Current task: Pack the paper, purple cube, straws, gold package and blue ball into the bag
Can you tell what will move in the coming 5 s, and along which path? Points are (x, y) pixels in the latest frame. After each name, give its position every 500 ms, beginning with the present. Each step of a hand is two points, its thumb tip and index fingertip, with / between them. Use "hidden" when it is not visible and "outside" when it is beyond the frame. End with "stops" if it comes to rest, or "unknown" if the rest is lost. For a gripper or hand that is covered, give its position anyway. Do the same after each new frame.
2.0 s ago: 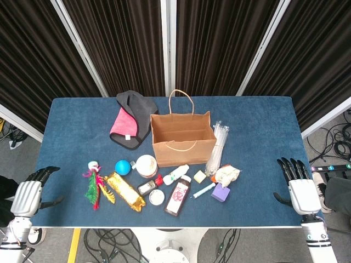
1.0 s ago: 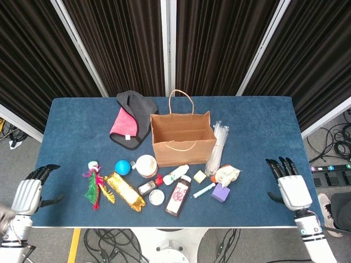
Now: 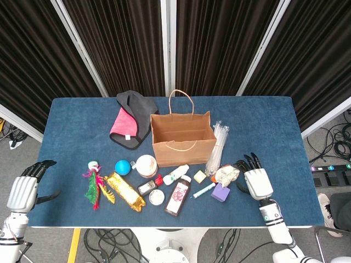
crumpled white and orange paper: (226, 175) (225, 175) (233, 174) (248, 155) (209, 130) (193, 133) hidden hidden hidden hidden hidden
right robot hand: (237, 183)/(233, 165) (233, 180)/(230, 168) (240, 178)/(239, 168) (257, 163)/(258, 151) (217, 134)/(216, 122) (197, 129)/(193, 113) (212, 135)/(208, 117) (239, 165)/(236, 146) (237, 197)/(230, 178) (227, 205)/(216, 182) (224, 203)/(213, 182)

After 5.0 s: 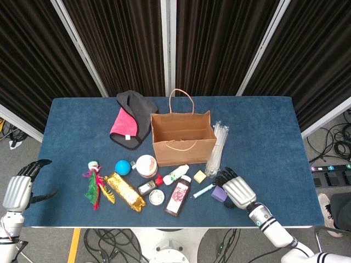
purple cube: (220, 192) (220, 192) (219, 191) (218, 175) (210, 139) (181, 132) hidden (166, 144) stops
right robot hand: (224, 203)/(213, 182) (223, 202)/(212, 181) (222, 199)/(214, 181) (220, 185)/(213, 166) (211, 152)/(205, 131) (185, 143)/(175, 121) (183, 135)/(172, 104) (219, 129)/(215, 96) (242, 150)/(231, 123) (236, 155)/(223, 132) (224, 158)/(214, 134)

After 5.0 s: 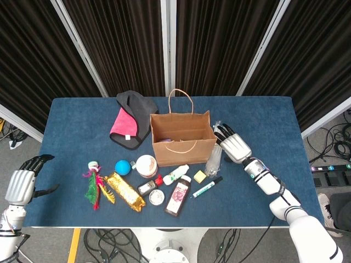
clear pack of straws: (217, 149) (217, 152) (220, 150) (237, 140) (229, 128) (196, 123) (177, 127) (182, 129) (187, 133) (193, 137) (196, 138)
left robot hand: (59, 185)/(54, 157) (56, 186)/(52, 157) (58, 185)/(53, 157) (61, 186)/(58, 157) (62, 187)/(58, 158) (60, 187)/(57, 157) (60, 186)/(56, 157) (60, 186)/(56, 157) (60, 186)/(57, 157) (61, 187)/(58, 157) (64, 189)/(63, 160)
right robot hand: (224, 158)/(214, 134) (222, 158)/(216, 136) (224, 155)/(217, 140) (243, 149)/(234, 131) (236, 138)/(228, 117) (205, 133)/(197, 110) (183, 138)/(178, 115) (180, 137)/(182, 118) (176, 139)/(183, 113) (180, 140)/(187, 101) (212, 146)/(218, 105)

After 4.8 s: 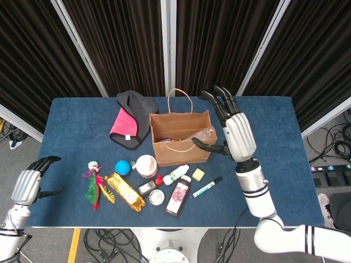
gold foil package: (125, 191) (125, 191) (125, 191) (125, 191) (125, 191) (125, 191) (126, 192) (124, 194) (121, 187) (100, 142) (102, 108)
left robot hand: (64, 188)/(61, 158) (64, 190)/(66, 161) (75, 196)/(81, 167) (97, 202)/(109, 176) (112, 204)/(130, 184) (116, 201)/(132, 182) (117, 197)/(132, 182) (117, 197)/(131, 183) (112, 190)/(126, 175) (91, 148)/(101, 130) (100, 118)/(101, 97)
right robot hand: (192, 139)/(199, 97) (240, 156)/(247, 117) (259, 162)/(264, 124) (260, 160)/(264, 120) (267, 159)/(274, 119) (270, 158)/(278, 119) (274, 157)/(284, 118) (274, 156)/(284, 117) (276, 155)/(289, 115) (277, 155)/(292, 115) (278, 156)/(294, 117)

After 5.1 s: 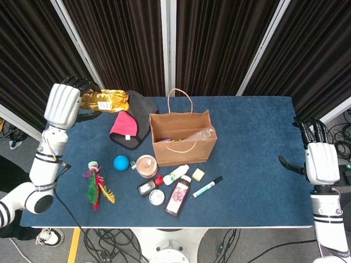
gold foil package: (103, 101) (138, 98) (147, 94) (158, 101) (167, 103) (167, 107) (169, 120) (173, 132) (177, 137) stops
left robot hand: (101, 112)/(101, 90) (138, 111)/(132, 85) (148, 105)/(140, 82) (159, 112)/(150, 88) (171, 113)/(159, 92) (171, 116)/(159, 97) (170, 120)/(162, 97) (158, 116)/(151, 86) (114, 108)/(100, 76) (82, 139)/(70, 112) (98, 176)/(97, 150)
right robot hand: (279, 156)/(294, 118) (281, 161)/(293, 123) (293, 177)/(302, 143) (299, 185)/(308, 154) (297, 186)/(306, 155) (297, 186)/(305, 154) (298, 185)/(307, 154) (297, 183)/(307, 151) (287, 177)/(297, 144) (272, 178)/(278, 142) (274, 175)/(283, 137)

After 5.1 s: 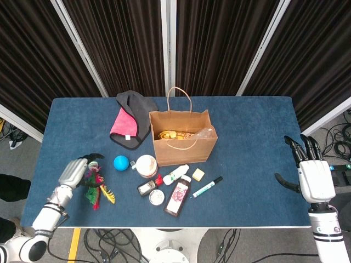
blue ball: (121, 163) (121, 163) (121, 163) (123, 164) (122, 164) (122, 164) (122, 163) (122, 162) (111, 151) (109, 126) (133, 109)
left robot hand: (103, 183)/(105, 157) (116, 177)/(119, 152) (129, 176)/(134, 152) (131, 175)/(135, 151) (124, 176)/(132, 153) (126, 176)/(131, 156) (126, 172)/(130, 156) (125, 172)/(129, 156) (115, 161)/(119, 144) (112, 138)/(117, 117) (138, 121)/(142, 100)
right robot hand: (275, 174)/(285, 136) (281, 174)/(292, 137) (286, 173)/(298, 136) (288, 173)/(300, 137) (287, 174)/(298, 138) (288, 174)/(299, 138) (288, 172)/(299, 137) (289, 172)/(301, 138) (292, 170)/(307, 135) (295, 173)/(311, 138) (302, 182)/(312, 148)

